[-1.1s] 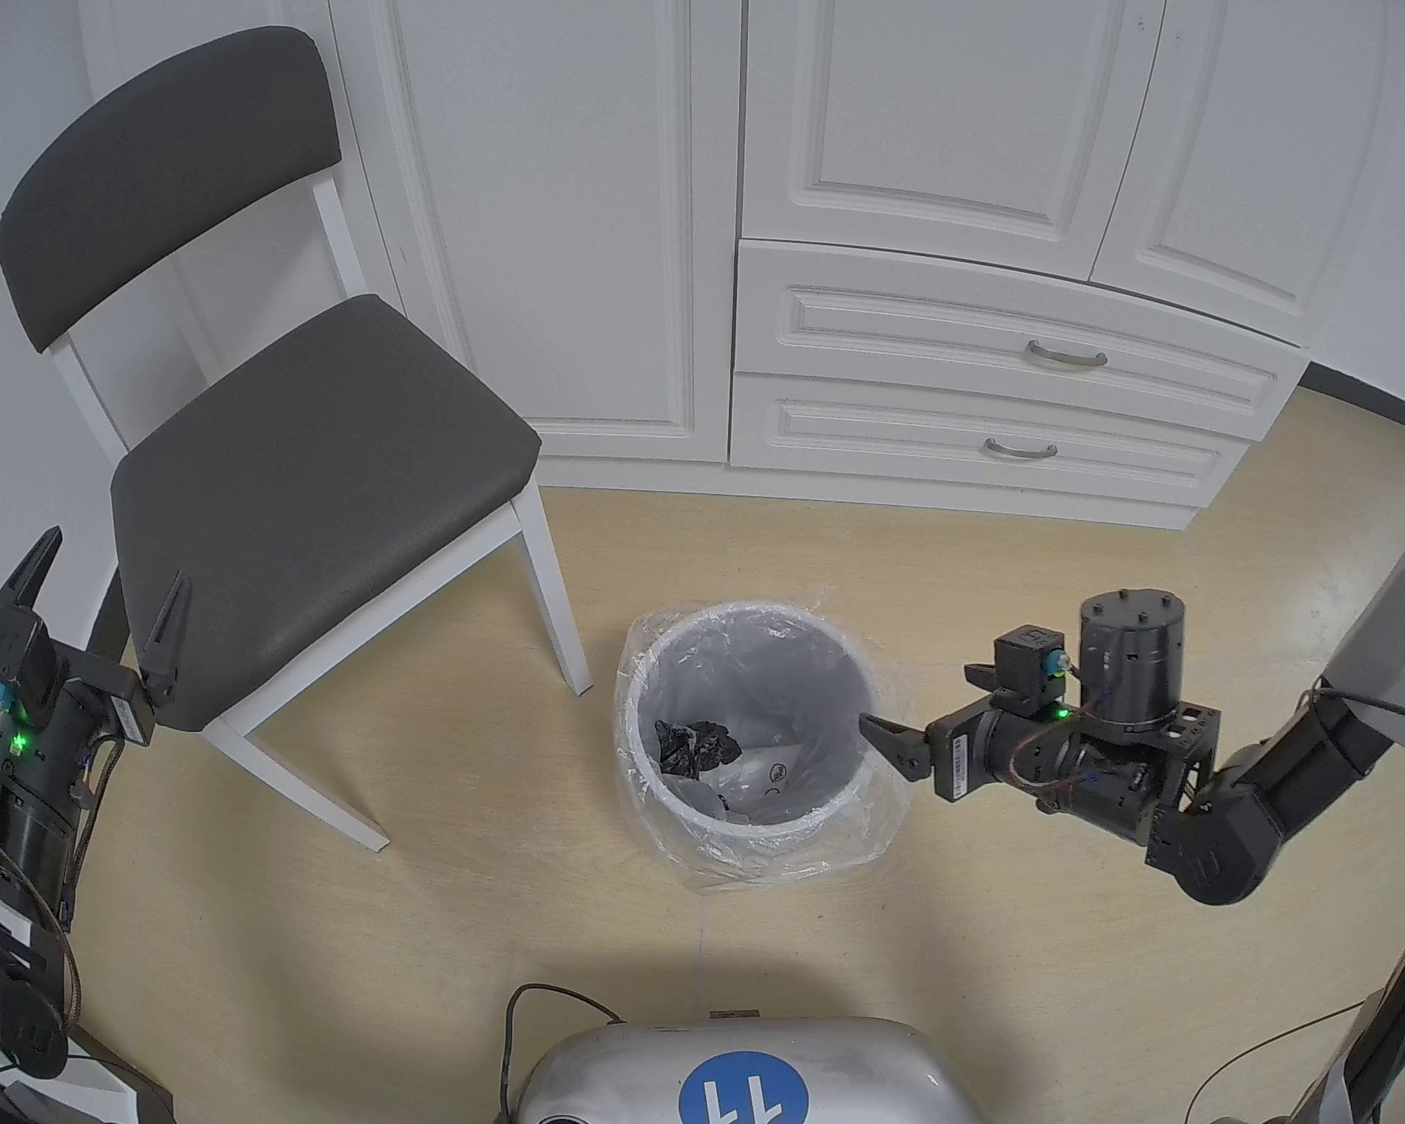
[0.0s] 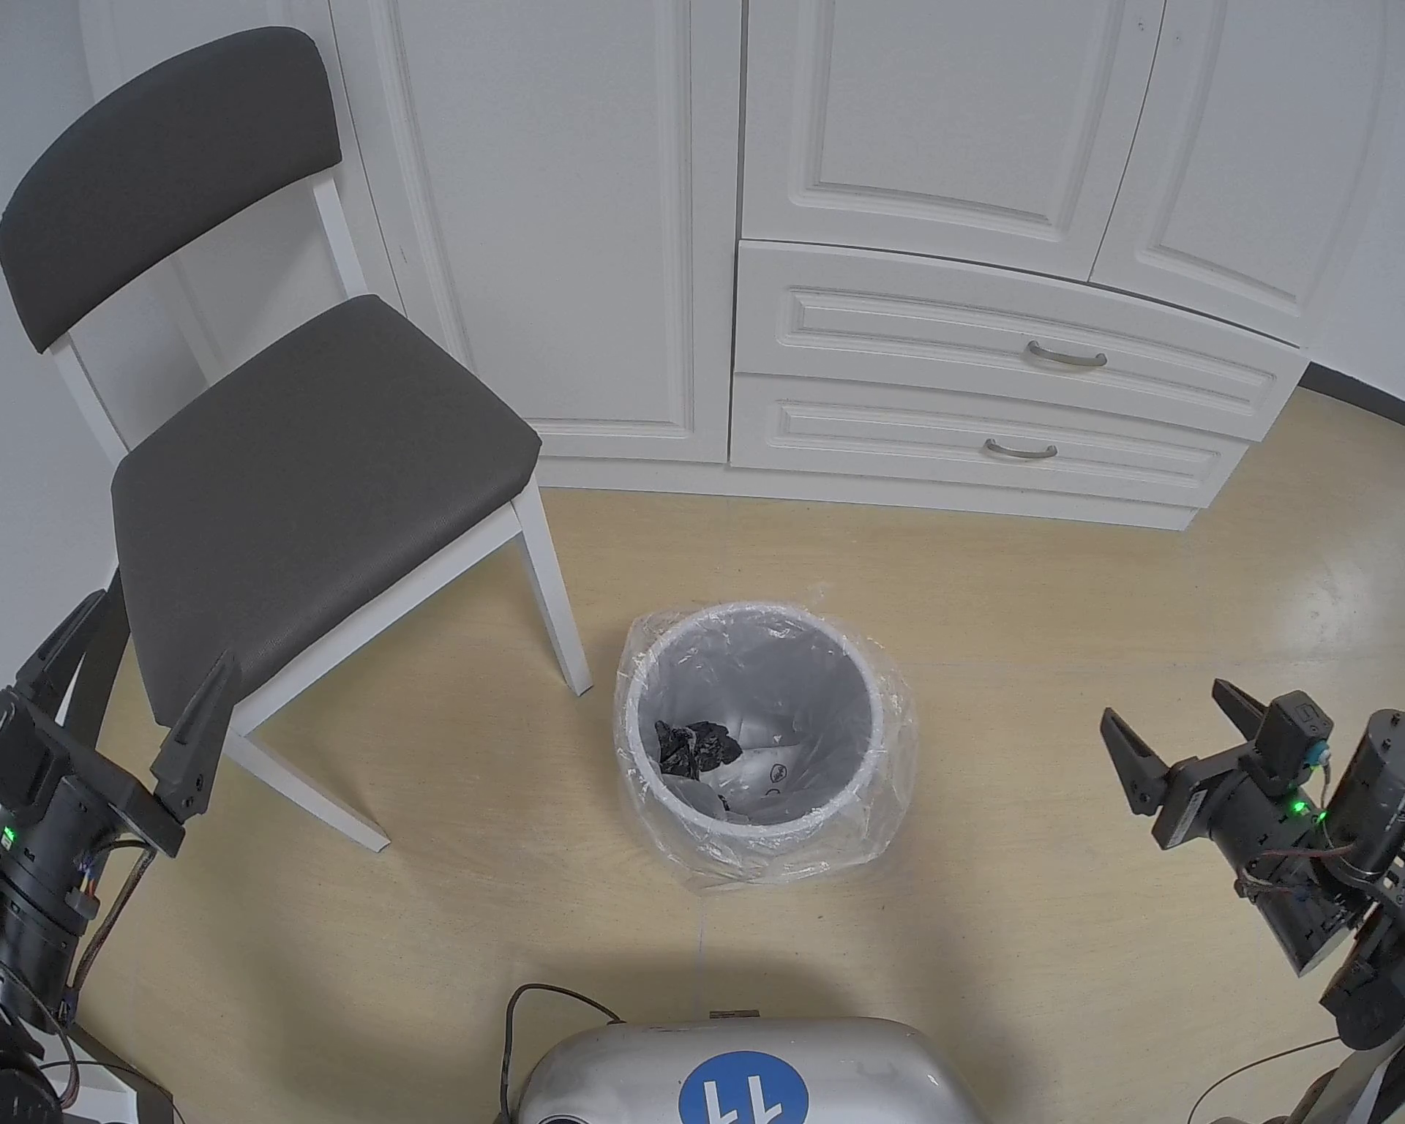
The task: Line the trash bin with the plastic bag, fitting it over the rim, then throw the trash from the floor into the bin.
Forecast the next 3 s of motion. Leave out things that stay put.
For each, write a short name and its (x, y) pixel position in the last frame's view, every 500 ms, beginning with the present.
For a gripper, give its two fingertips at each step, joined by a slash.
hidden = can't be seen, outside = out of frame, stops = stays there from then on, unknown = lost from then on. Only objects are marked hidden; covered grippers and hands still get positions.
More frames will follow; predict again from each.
robot's left gripper: (103, 601)/(227, 656) (51, 562)/(163, 593) outside outside outside/(37, 874) (60, 936)/(151, 967) (49, 938)/(142, 965)
robot's right gripper: (1113, 715)/(1217, 687) (1244, 725)/(1340, 697) outside outside (1311, 955)/(1386, 901) stops

